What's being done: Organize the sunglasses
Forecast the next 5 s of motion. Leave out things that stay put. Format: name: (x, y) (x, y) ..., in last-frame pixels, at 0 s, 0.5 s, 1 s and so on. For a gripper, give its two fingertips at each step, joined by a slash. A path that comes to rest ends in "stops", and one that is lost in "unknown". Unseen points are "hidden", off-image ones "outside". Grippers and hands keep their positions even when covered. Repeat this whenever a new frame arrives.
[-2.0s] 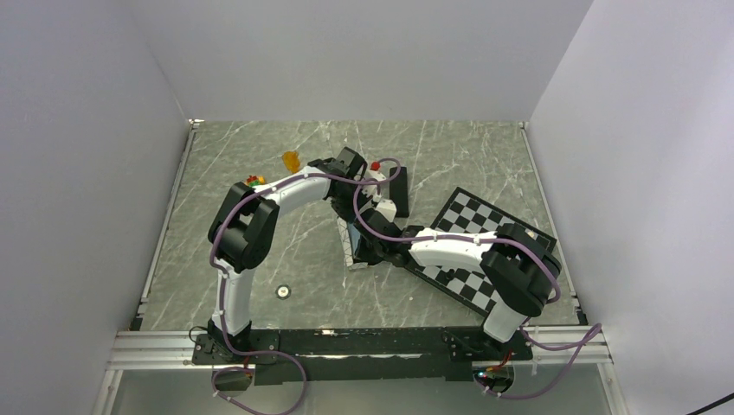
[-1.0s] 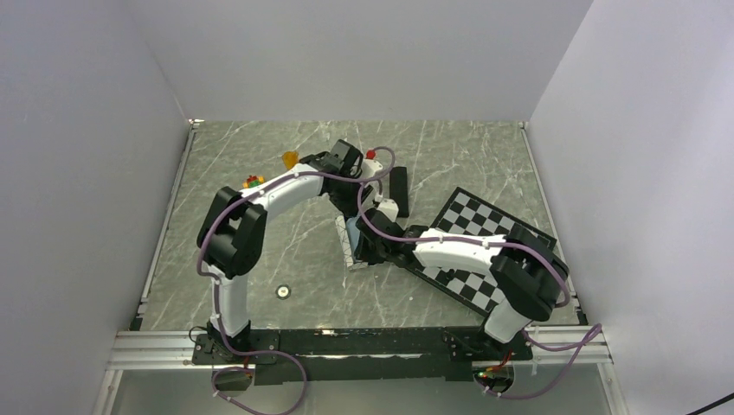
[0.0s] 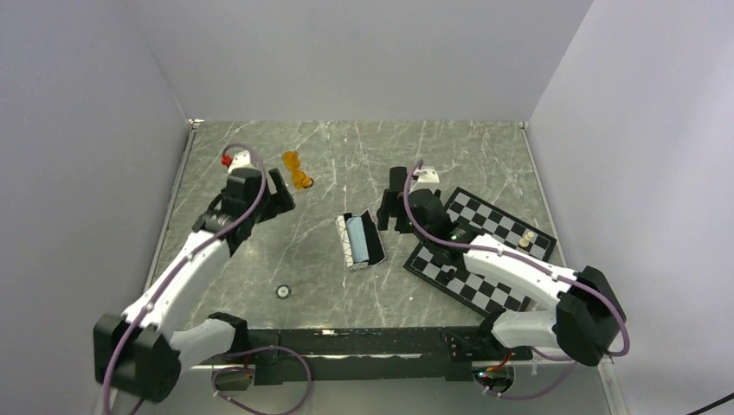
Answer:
orange sunglasses: (297, 171) (297, 171) (297, 171) (312, 163) (342, 181) (360, 224) (361, 252) (357, 247) (354, 235) (359, 226) (370, 219)
robot's left gripper: (259, 208)/(290, 196) (282, 158)/(303, 148) (294, 166)/(297, 164) (301, 169)/(301, 168) (333, 187)/(334, 187) (341, 230)/(341, 230) (337, 252)/(337, 253) (338, 252)/(338, 253) (354, 221)/(335, 257) (335, 177)/(326, 206) (317, 145)/(313, 190)
robot's right gripper: (379, 211)/(410, 211) (396, 220)/(427, 221) (407, 218)/(438, 222) (406, 218)/(438, 219) (402, 214)/(430, 204) (388, 251)/(398, 222) (379, 261)/(378, 236) (364, 261)/(361, 246) (352, 240)/(352, 240) (360, 220)/(360, 220) (377, 215)/(377, 215)

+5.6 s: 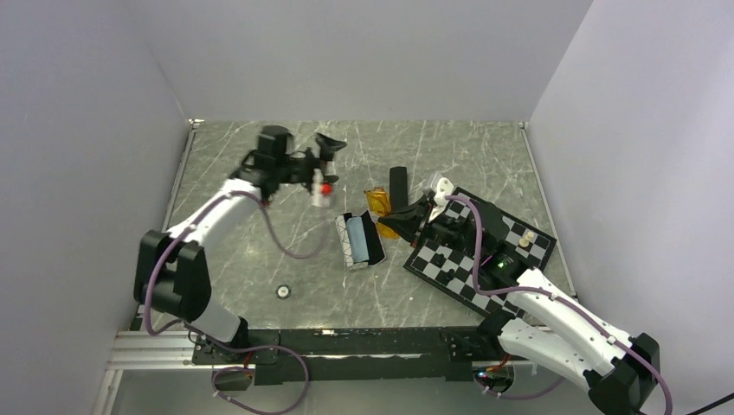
orange sunglasses: (382, 212) (388, 207) (373, 227) (357, 240) stops
robot's left gripper: (344, 144)/(338, 176) (323, 89)/(349, 116) (304, 191)/(327, 196) (302, 215)/(316, 213) (310, 223)/(322, 219) (310, 225)/(330, 226) (322, 237)/(341, 235) (330, 237)/(348, 233) stops
robot's right gripper: (380, 216)/(380, 216) (387, 206)/(387, 206) (371, 225)/(371, 225) (353, 241)/(353, 241) (348, 240)/(348, 240) stops

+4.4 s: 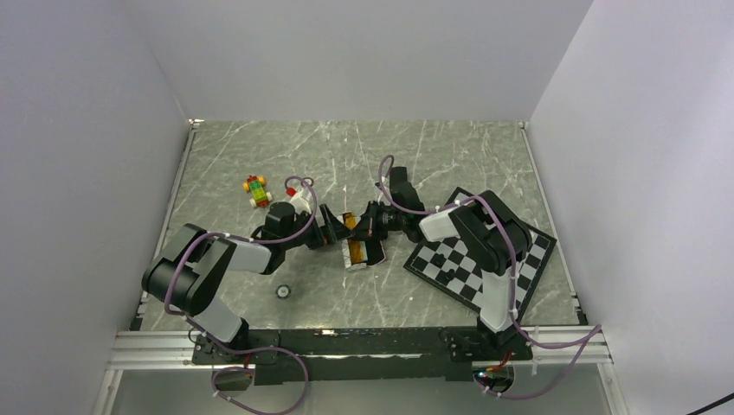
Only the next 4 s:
white patterned glasses case: (360, 240) (360, 240) (360, 240) (360, 240) (360, 240) (358, 240) (350, 241) (345, 242) (343, 239)
robot's left gripper: (336, 237)/(354, 232) (332, 240)/(351, 234) (332, 239)/(352, 234) (332, 239)/(352, 234) (331, 240)/(351, 235) (336, 242)/(355, 238) (338, 243)/(357, 239) (335, 242)/(355, 238) (317, 239)/(341, 235)
robot's right gripper: (348, 238)/(348, 238) (349, 236)/(351, 237) (350, 235)/(356, 237) (357, 225)/(366, 226) (386, 226)/(390, 226) (372, 239)/(376, 239) (353, 242)/(361, 242) (350, 242)/(358, 243) (347, 238)/(359, 238)

